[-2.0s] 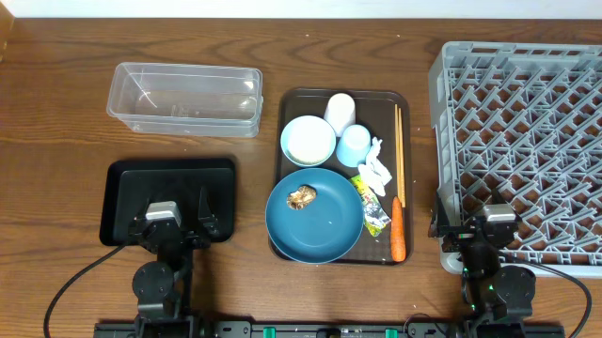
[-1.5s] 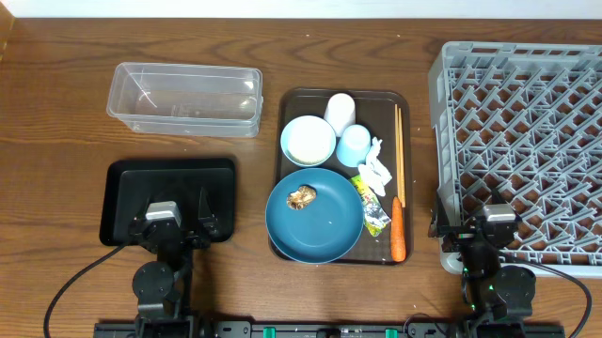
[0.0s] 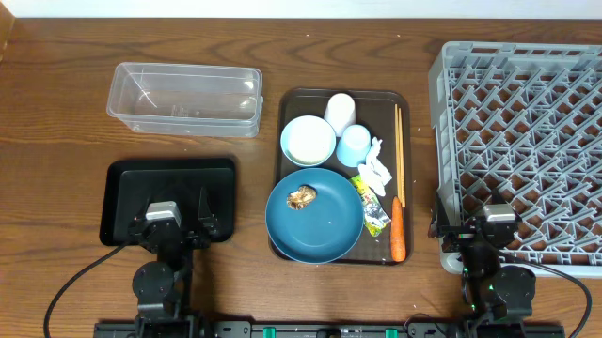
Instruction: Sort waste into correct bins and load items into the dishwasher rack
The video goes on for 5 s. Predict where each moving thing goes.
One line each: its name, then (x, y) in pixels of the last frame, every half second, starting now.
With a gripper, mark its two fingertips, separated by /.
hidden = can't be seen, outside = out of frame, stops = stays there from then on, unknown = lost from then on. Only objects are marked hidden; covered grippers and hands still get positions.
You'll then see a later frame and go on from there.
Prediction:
robot's left gripper: (154, 195)/(203, 189) (154, 195)/(203, 189) (154, 195)/(203, 189) (176, 192)/(219, 190) (226, 192)/(254, 207) (227, 185)/(261, 189) (265, 200)/(310, 217) (300, 210)/(344, 229) (312, 225)/(355, 242) (317, 220)/(361, 236) (323, 228)/(366, 245)

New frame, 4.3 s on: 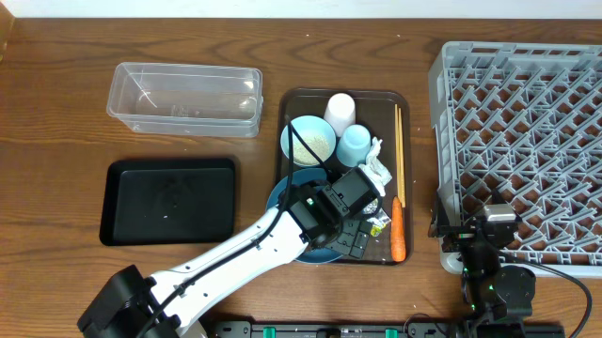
robot's left gripper: (315, 224)/(359, 241) (325, 223)/(369, 241) (323, 229)/(365, 246) (329, 233)/(370, 251) (329, 233)/(371, 251) (336, 232)/(373, 246) (335, 234)/(369, 247) (342, 237)/(363, 244) (346, 238)/(360, 242) (353, 239)/(357, 240) (354, 237)/(355, 238)

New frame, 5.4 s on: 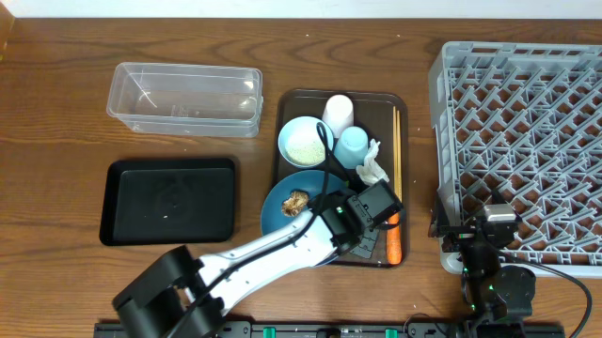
blue plate: (309, 218) (305, 214) (300, 210) (295, 207) (279, 201) (240, 192) (196, 182) (188, 177) (183, 172) (179, 169) (167, 170)
brown food scrap: (294, 203) hidden hidden hidden hidden hidden hidden hidden (181, 192) (179, 190) (167, 191)
robot's left gripper: (355, 235)/(356, 235) (354, 233)/(355, 233) (331, 213)/(332, 213) (324, 207)/(325, 207) (310, 199)/(311, 200) (270, 179)/(271, 179) (216, 163)/(217, 162) (194, 151)/(195, 150) (182, 144)/(183, 144) (171, 147)/(172, 147) (151, 144)/(151, 143)

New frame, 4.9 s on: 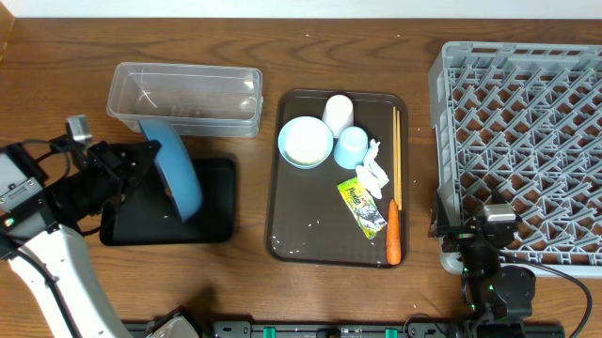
blue plate: (172, 170) (163, 173) (171, 182) (178, 194) (160, 192) (159, 192) (158, 192) (157, 192) stops
brown food scrap: (173, 190) (161, 196) (169, 206) (179, 221) (162, 223) stops
robot's left gripper: (156, 145)/(156, 144) (151, 146)/(151, 145) (156, 152)/(156, 151) (158, 164)/(158, 163) (160, 179)/(163, 167) (181, 194)/(209, 178) (172, 197)/(215, 179) (185, 195)/(226, 182) (182, 194)/(216, 184) (185, 191)/(213, 183) (198, 187)/(202, 186)

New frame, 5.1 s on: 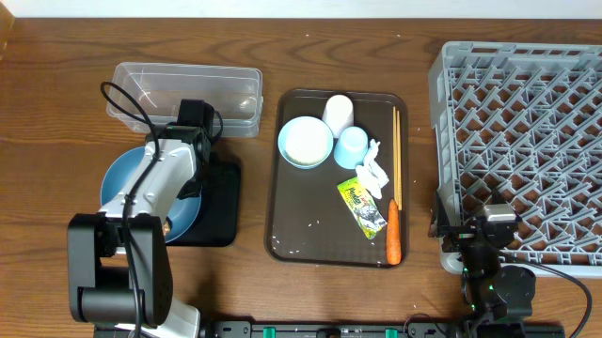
blue plate: (151, 194) (153, 197) (171, 192) (185, 181) (192, 174) (188, 176) (180, 179) (192, 182) (231, 196) (280, 214) (305, 214)
brown food scrap: (156, 225) (164, 225) (181, 218) (194, 207) (201, 200) (185, 217) (161, 237) (161, 235) (161, 235) hidden (161, 235)
robot's left gripper: (199, 186)/(200, 186) (199, 186)/(200, 186) (214, 174)/(215, 174) (226, 162)/(226, 161) (202, 150)/(202, 149) (186, 153)/(186, 152) (182, 156)/(182, 155) (200, 159)/(200, 159) (261, 187)/(262, 187) (333, 219)/(334, 219) (350, 219)/(351, 219)

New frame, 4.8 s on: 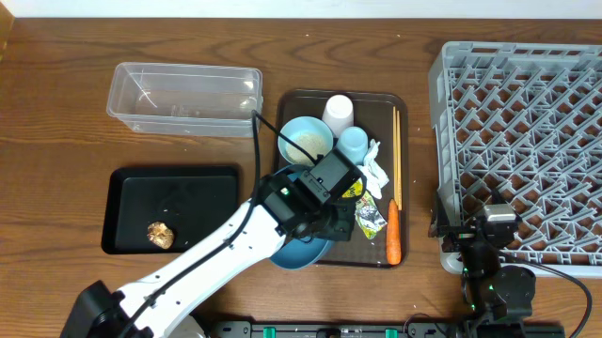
blue plate: (301, 217) (311, 210) (312, 217) (309, 216) (313, 215) stops
robot's left gripper: (342, 224)/(343, 225) (351, 219)/(352, 219) (353, 224)/(354, 225) (349, 221)/(359, 223) (354, 225)/(366, 227) (363, 236)/(384, 242) (321, 193)/(345, 197) (318, 142)/(340, 151) (312, 145)/(332, 154) stops

